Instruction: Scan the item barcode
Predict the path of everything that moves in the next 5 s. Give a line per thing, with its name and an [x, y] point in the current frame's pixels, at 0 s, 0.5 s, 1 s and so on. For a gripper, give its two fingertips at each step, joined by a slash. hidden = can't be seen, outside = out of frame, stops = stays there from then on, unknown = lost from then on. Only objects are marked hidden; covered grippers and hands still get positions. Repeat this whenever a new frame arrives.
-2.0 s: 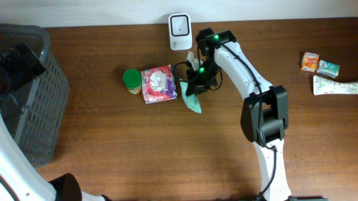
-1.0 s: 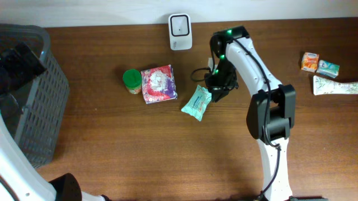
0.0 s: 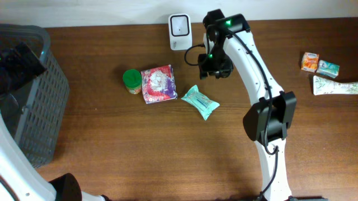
teal wipes packet: [200, 102] [200, 102] [200, 102] [200, 102] [200, 102] [195, 103] [192, 95] [189, 88] [187, 80] [177, 75] [230, 92]
red and purple packet: [158, 84] [158, 84] [158, 84] [158, 84] [158, 84] [158, 84] [158, 82] [158, 79] stops
robot's right gripper: [200, 77]/[212, 76] [200, 78]/[224, 73] [210, 81]/[231, 82] [198, 91]/[217, 90] [199, 102]/[217, 101] [197, 109]/[207, 108] [196, 112]/[208, 110] [187, 102]/[202, 97] [185, 82]/[185, 82] [176, 76]/[177, 76] [230, 88]/[230, 88]

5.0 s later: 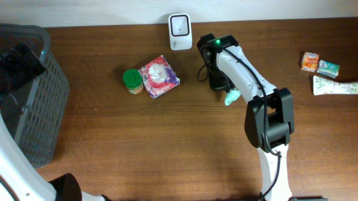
teal wipes packet: [230, 92] [224, 97] [218, 102] [225, 103] [195, 99] [202, 106] [199, 104] [196, 103] [191, 100] [185, 96] [180, 93]
robot's right gripper: [230, 88]/[230, 88] [205, 104]/[226, 98] [195, 99]/[215, 91] [223, 100]/[224, 100] [192, 100]/[193, 100] [207, 102]/[225, 105] [202, 104]/[202, 104] [194, 105]/[216, 113] [199, 95]/[200, 96] [187, 101]/[203, 110] [189, 96]/[189, 96]

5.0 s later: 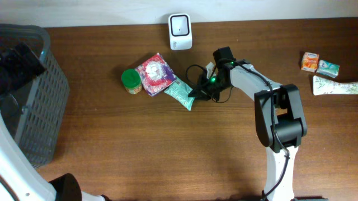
teal wipes packet: [180, 93] [190, 80] [200, 68] [202, 81] [205, 94] [205, 97] [199, 87] [189, 56] [178, 19] [202, 26] [291, 45]
robot's right gripper: [189, 96]/[189, 96] [195, 60]/[195, 60] [211, 68]/[211, 68] [199, 96]/[215, 90] [209, 80]/[233, 86] [199, 93]/[216, 103] [201, 93]/[201, 94] [191, 61]/[191, 61] [178, 19]/[178, 19] [184, 21]/[184, 21] [311, 47]/[311, 47]

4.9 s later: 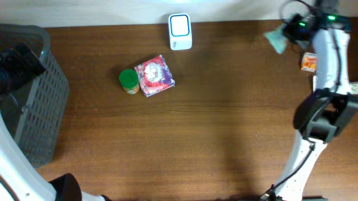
teal wipes packet: [279, 39] [341, 70] stops
red and purple packet: [154, 76] [154, 76] [154, 76] [203, 78] [195, 89] [194, 76] [188, 34] [194, 48] [201, 86] [193, 72] [176, 29]
robot's right gripper: [281, 31]/[282, 31] [311, 40]/[327, 57] [157, 79]/[171, 78] [228, 73]/[228, 73] [201, 71]/[228, 67] [200, 79]/[200, 79] [200, 34]/[200, 34] [207, 45]/[207, 45] [170, 87]/[195, 79] [198, 88]/[203, 89] [176, 7]/[176, 7]

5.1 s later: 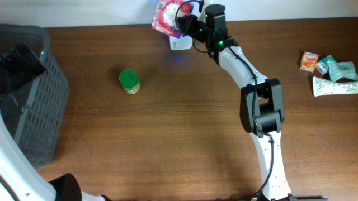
red and purple packet: [172, 18] [316, 72] stops
green-lidded jar: [130, 82] [130, 82] [130, 82] [131, 82] [155, 90] [163, 93] [186, 73] [195, 58] hidden hidden [280, 45]
robot's right gripper: [178, 18]/[178, 18] [325, 50]/[340, 65] [154, 53]/[175, 45] [114, 75]/[135, 72] [150, 95]/[172, 86] [150, 87]/[172, 94] [180, 65]/[193, 70] [193, 47]/[198, 58] [176, 2]/[189, 2] [193, 16]/[205, 15] [282, 55]/[301, 62]

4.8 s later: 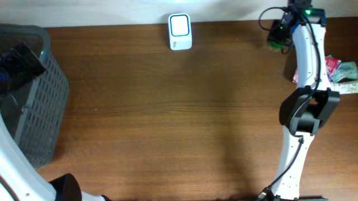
green-lidded jar: [277, 41] [285, 51] [294, 61] stops
robot's left gripper: [4, 86]/[37, 61] [4, 86]/[37, 61] [4, 86]/[37, 61] [3, 86]/[37, 61] [4, 86]/[37, 61] [4, 86]/[37, 61] [4, 86]/[37, 61] [85, 113]/[123, 121] [81, 124]/[114, 124] [88, 129]/[119, 127] [88, 129]/[119, 127]
robot's right gripper: [271, 36]/[283, 39] [305, 25]/[334, 37] [270, 97]/[309, 101] [271, 141]/[307, 145] [258, 125]/[289, 124] [252, 121]/[280, 120] stops

